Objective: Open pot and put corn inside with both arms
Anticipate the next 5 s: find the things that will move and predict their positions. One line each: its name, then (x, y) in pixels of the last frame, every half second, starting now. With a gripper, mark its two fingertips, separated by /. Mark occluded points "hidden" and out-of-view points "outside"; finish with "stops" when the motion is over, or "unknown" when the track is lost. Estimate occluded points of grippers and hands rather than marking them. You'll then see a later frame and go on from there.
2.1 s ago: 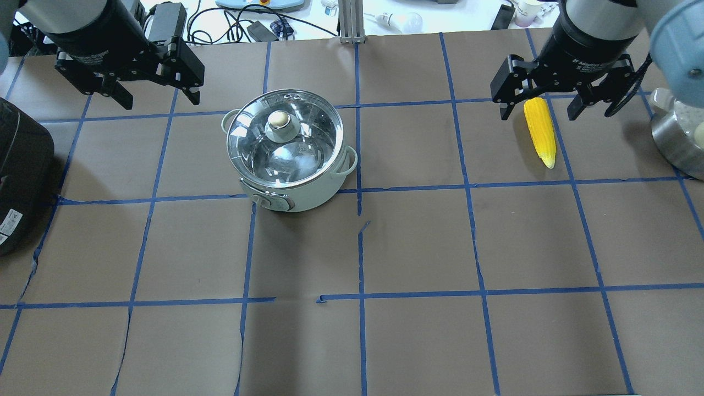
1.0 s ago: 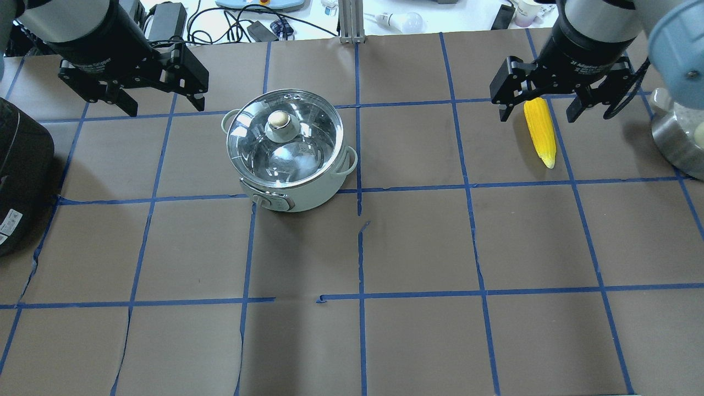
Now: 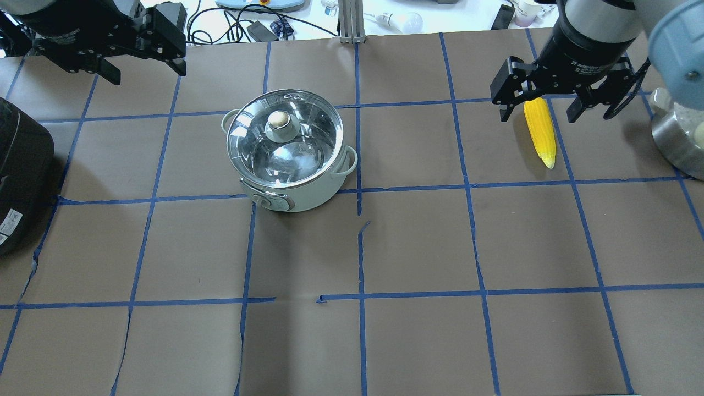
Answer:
robot's left gripper: (123, 80)/(183, 71) (125, 88)/(181, 80) (131, 94)/(189, 92) (142, 98)/(200, 96) (151, 101)/(208, 100) (155, 99)/(211, 98) (175, 103)/(228, 101) (214, 96)/(263, 90) (250, 98)/(294, 92) (257, 116)/(299, 111) (261, 124)/(299, 120)

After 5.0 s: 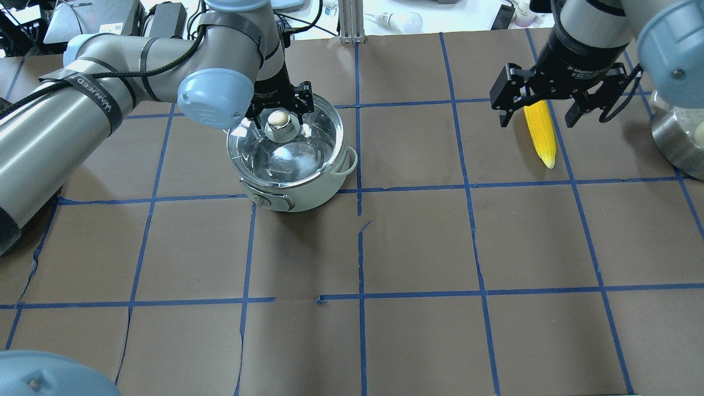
glass pot lid: (285, 137) (285, 137) (279, 128) (232, 113) (158, 122) (138, 153) (143, 182) (145, 195) (150, 198) stops
yellow corn cob: (540, 131) (540, 131) (540, 131) (540, 131) (540, 131) (540, 131) (540, 131) (538, 127) (519, 99) (419, 88) (326, 121)
robot's left gripper: (261, 124)/(299, 120) (269, 124)/(294, 121) (265, 111)/(289, 108) (215, 94)/(241, 91) (132, 103)/(159, 99) (118, 139)/(141, 135) (129, 171)/(150, 169) (128, 183)/(148, 181) (122, 182)/(152, 179) (107, 165)/(148, 160) (83, 159)/(129, 152)
robot's right gripper: (506, 122)/(566, 122) (510, 123)/(570, 123) (528, 118)/(586, 118) (544, 109)/(597, 105) (541, 104)/(587, 99) (531, 114)/(570, 110) (523, 127)/(559, 122) (532, 127)/(550, 125) (509, 95)/(528, 94) (410, 74)/(427, 74) (322, 111)/(338, 111)

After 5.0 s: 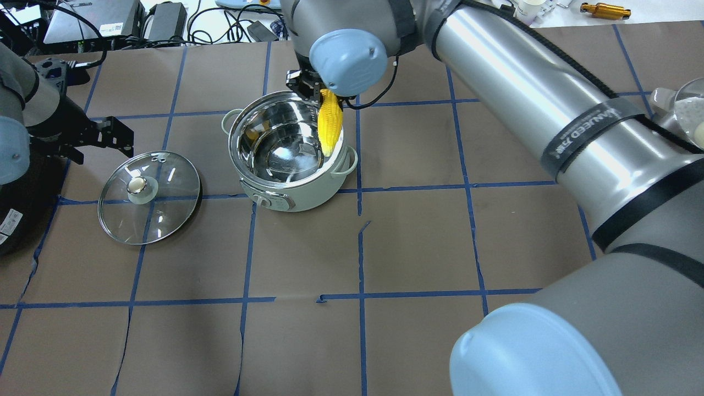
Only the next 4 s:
yellow corn cob: (329, 119) (295, 144) stops
robot's left gripper: (85, 160)/(131, 153) (62, 146)/(112, 139) (57, 141)/(108, 132) (59, 137)/(111, 127) (81, 135)/(135, 122) (131, 129)/(191, 117) (154, 123)/(214, 112) (155, 108)/(215, 98) (153, 108)/(213, 99)
robot's right gripper: (328, 107)/(344, 107) (289, 134)/(304, 132) (282, 139)/(300, 137) (269, 131)/(310, 126) (308, 107)/(353, 104) (411, 119)/(461, 118) (467, 144)/(523, 146) (489, 142)/(548, 143) (493, 137)/(552, 138)

